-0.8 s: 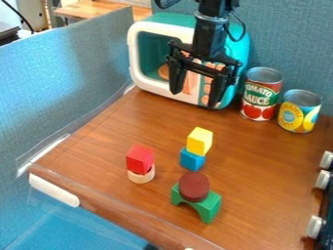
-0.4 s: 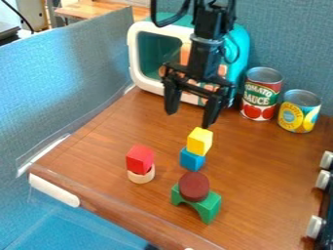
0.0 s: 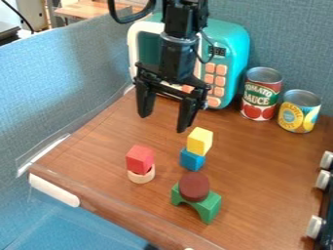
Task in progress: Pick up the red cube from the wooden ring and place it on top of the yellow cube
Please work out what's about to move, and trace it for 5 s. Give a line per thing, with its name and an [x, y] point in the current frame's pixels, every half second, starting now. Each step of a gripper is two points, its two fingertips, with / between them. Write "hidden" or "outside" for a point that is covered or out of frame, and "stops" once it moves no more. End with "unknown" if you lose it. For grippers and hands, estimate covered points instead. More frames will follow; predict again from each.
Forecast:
red cube: [140, 159] [140, 159] [140, 159] [140, 160] [158, 133] [186, 112] [195, 117] [195, 124] [200, 126] [202, 126] [197, 126]
black robot gripper: [144, 116]/[180, 131] [137, 130]/[167, 143] [131, 144]/[155, 154] [129, 150]/[149, 159] [147, 122]/[168, 130] [174, 100]/[196, 109] [184, 106]/[206, 115] [184, 113]/[205, 121] [190, 115]/[211, 124] [191, 115]/[212, 124] [184, 113]/[211, 123]

